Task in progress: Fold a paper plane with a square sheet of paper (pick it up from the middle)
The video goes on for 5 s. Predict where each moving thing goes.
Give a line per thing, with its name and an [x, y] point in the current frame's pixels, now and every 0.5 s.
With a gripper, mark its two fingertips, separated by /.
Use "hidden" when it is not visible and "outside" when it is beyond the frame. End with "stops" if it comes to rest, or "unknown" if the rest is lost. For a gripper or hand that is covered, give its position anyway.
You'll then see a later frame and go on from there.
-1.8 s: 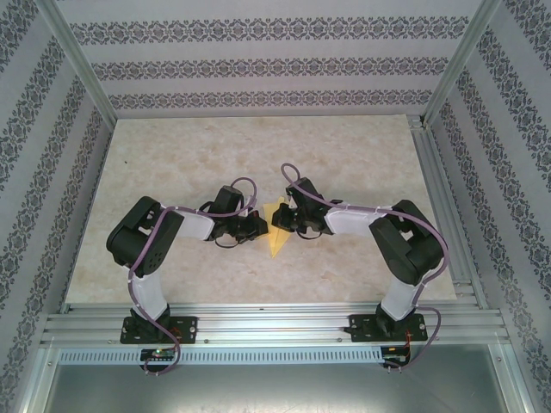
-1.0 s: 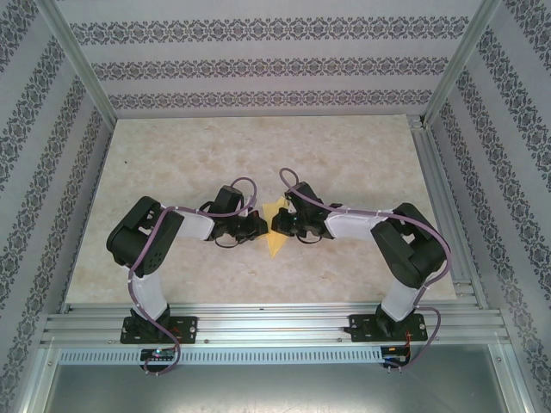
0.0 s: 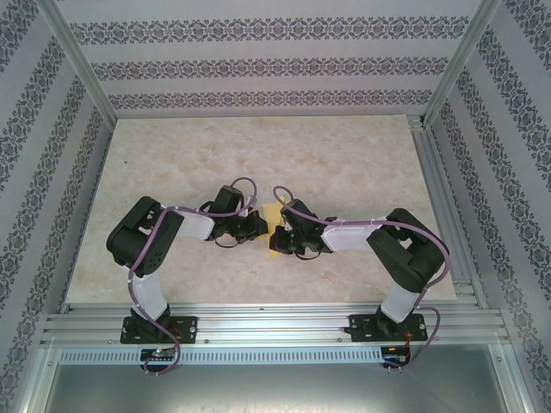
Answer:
robot's right gripper: [271, 248]/[271, 248] [269, 248]/[269, 248] [269, 254]/[269, 254] [270, 256]/[270, 256] [277, 214]/[277, 214] [273, 225]/[273, 225] [272, 212]/[272, 212] [274, 213]/[274, 213] [278, 202]/[278, 202] [280, 202]/[280, 202] [285, 193]/[287, 193]

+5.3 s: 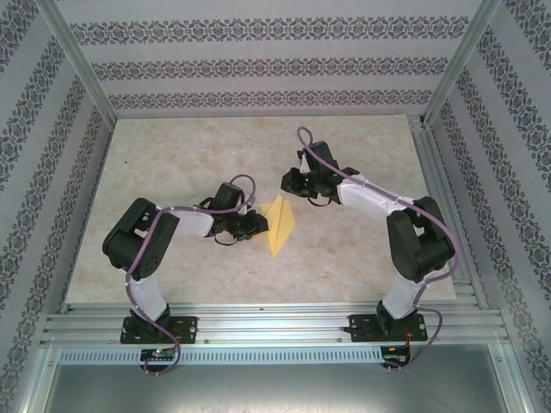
yellow folded paper: [277, 224] [278, 223] [278, 223] [278, 223] [277, 224] [277, 224] [275, 224] [273, 225] [275, 220] [287, 214] [294, 232]
robot's left gripper: [265, 232]/[269, 230] [261, 217]/[266, 215] [278, 229]/[279, 228] [272, 235]/[272, 235] [272, 235]/[272, 235] [272, 235]/[272, 235] [270, 236]/[271, 235] [268, 237]/[269, 237] [267, 236]/[267, 236] [253, 213]/[255, 212] [205, 217]/[207, 216]
robot's right gripper: [282, 187]/[284, 187] [290, 224]/[292, 225] [293, 224]/[296, 225] [287, 227]/[292, 230] [288, 223]/[296, 228] [286, 221]/[292, 225] [281, 223]/[287, 227] [271, 223]/[277, 226] [270, 225]/[270, 225] [286, 202]/[286, 202] [286, 229]/[287, 229]

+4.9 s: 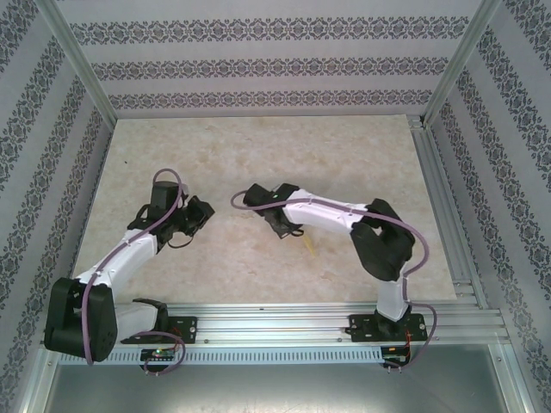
yellow folded paper: [300, 228] [269, 249] [267, 254] [267, 252] [268, 247] [269, 242] stops
robot's left gripper: [214, 213]/[215, 212] [199, 218]/[201, 216] [200, 222]/[204, 216] [216, 237]/[222, 231] [241, 236]/[246, 231] [244, 236]/[252, 230] [241, 252]/[251, 244] [248, 253]/[254, 247] stops
robot's right gripper: [295, 221]/[295, 221] [262, 244]/[266, 242] [245, 245]/[264, 236] [260, 257]/[262, 256] [268, 255]/[269, 254] [276, 253]/[277, 253] stops

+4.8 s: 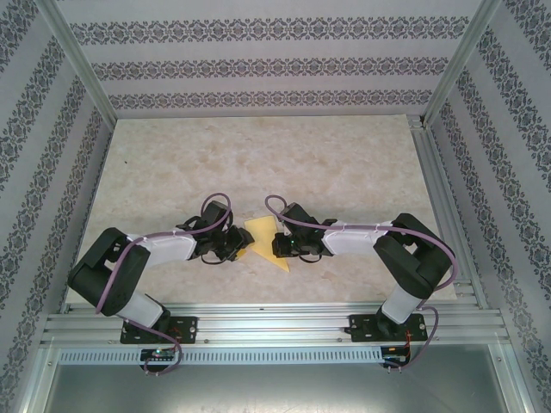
yellow folded paper: [268, 239] [268, 239] [268, 239] [269, 238] [269, 238] [269, 237] [270, 237] [273, 235] [277, 233] [280, 231] [282, 229]
robot's left gripper: [247, 252]/[253, 245] [251, 250]/[257, 244] [255, 248]/[257, 245] [257, 244]/[258, 244] [258, 243]/[258, 242] [259, 243]/[259, 243] [259, 244]/[260, 243] [260, 241]/[262, 239] [263, 234]/[269, 226] [265, 230]/[273, 222] [270, 226]/[280, 218]
robot's right gripper: [275, 250]/[276, 250] [275, 250]/[277, 250] [275, 250]/[277, 250] [270, 249]/[279, 247] [266, 261]/[276, 253] [264, 265]/[275, 254] [269, 261]/[272, 257] [271, 257]/[271, 257] [275, 252]/[275, 252] [277, 244]/[277, 244] [278, 242]/[278, 242]

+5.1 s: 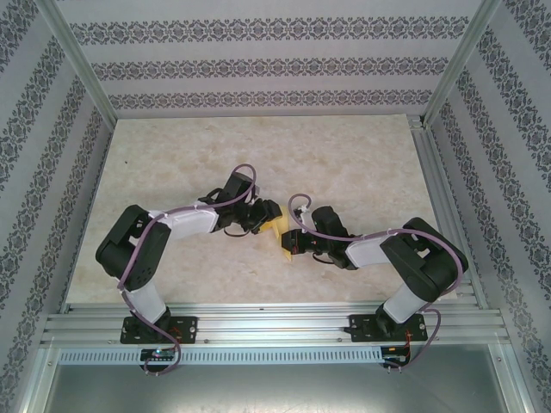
robot's left gripper: [271, 225]/[281, 217] [272, 226]/[281, 218] [275, 224]/[277, 223] [276, 224]/[276, 224] [277, 224]/[277, 223] [277, 224]/[277, 223] [273, 227]/[280, 221] [270, 221]/[282, 213] [275, 222]/[279, 220] [280, 228]/[284, 225] [283, 227]/[287, 225]
robot's right gripper: [279, 241]/[279, 241] [279, 241]/[279, 241] [279, 243]/[280, 243] [276, 245]/[285, 240] [285, 248]/[292, 244] [287, 247]/[289, 245] stops

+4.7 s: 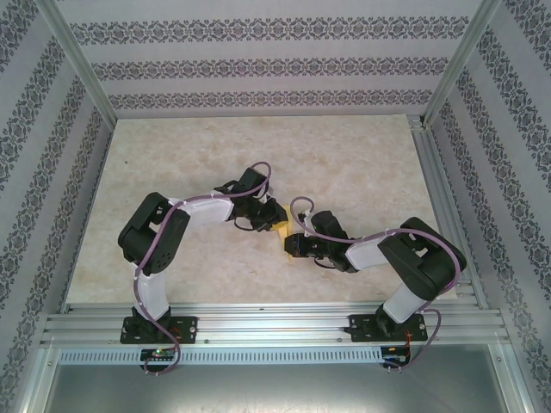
robot's left gripper: [283, 225]/[287, 223] [284, 227]/[287, 225] [286, 225]/[290, 223] [288, 224]/[292, 222] [288, 227]/[292, 224] [292, 221]/[299, 216] [292, 218]/[298, 215] [291, 225]/[297, 221] stops
robot's right gripper: [283, 245]/[284, 245] [284, 243]/[287, 243] [287, 246]/[290, 246] [291, 243]/[291, 243] [293, 245]/[293, 245] [293, 244]/[293, 244] [295, 243]/[295, 243] [295, 243]/[295, 243] [295, 235]/[297, 235] [292, 241]/[292, 241] [293, 245]/[293, 245]

